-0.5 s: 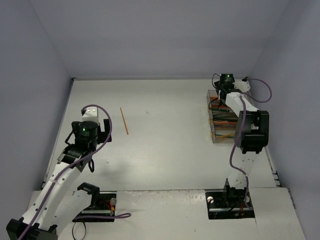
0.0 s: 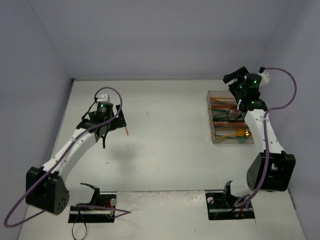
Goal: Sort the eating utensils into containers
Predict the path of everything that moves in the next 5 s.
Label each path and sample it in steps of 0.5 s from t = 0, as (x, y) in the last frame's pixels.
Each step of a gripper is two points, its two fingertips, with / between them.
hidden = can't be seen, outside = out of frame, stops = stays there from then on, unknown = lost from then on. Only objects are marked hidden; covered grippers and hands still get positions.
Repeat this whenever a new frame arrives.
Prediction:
orange chopstick: (124, 121) (124, 121) (124, 121) (132, 115) (145, 106) (157, 96) (168, 92) (172, 92) (173, 92) (194, 87) hidden
robot's left gripper: (105, 126)/(123, 122) (118, 125)/(134, 121) (119, 125)/(130, 123) (122, 126)/(127, 124) (125, 124)/(126, 123) (150, 101)/(151, 101) (171, 96)/(171, 96) (173, 96)/(173, 96) (173, 98)/(174, 98) (154, 99)/(161, 98) (96, 112)/(113, 111)
robot's right gripper: (225, 76)/(233, 88) (209, 100)/(221, 107) (205, 108)/(217, 115) (204, 112)/(215, 118) (201, 114)/(212, 118) (173, 112)/(185, 112) (163, 111)/(173, 108) (165, 109)/(170, 107) (168, 108)/(169, 108) (178, 101)/(179, 101) (218, 91)/(219, 93)

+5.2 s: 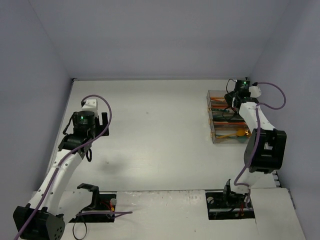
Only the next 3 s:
orange chopstick: hidden (231, 92) (227, 94) (226, 97) stops
robot's left gripper: (86, 127)/(104, 126) (82, 129)/(101, 129) (82, 129)/(101, 129) (83, 129)/(101, 129) (81, 128)/(100, 128) (76, 130)/(96, 129) (75, 133)/(94, 131)
robot's right gripper: (226, 97)/(227, 99) (224, 92)/(224, 93) (214, 94)/(214, 96) (214, 93)/(215, 99) (223, 73)/(231, 84) (231, 97)/(251, 105) (234, 124)/(256, 128)

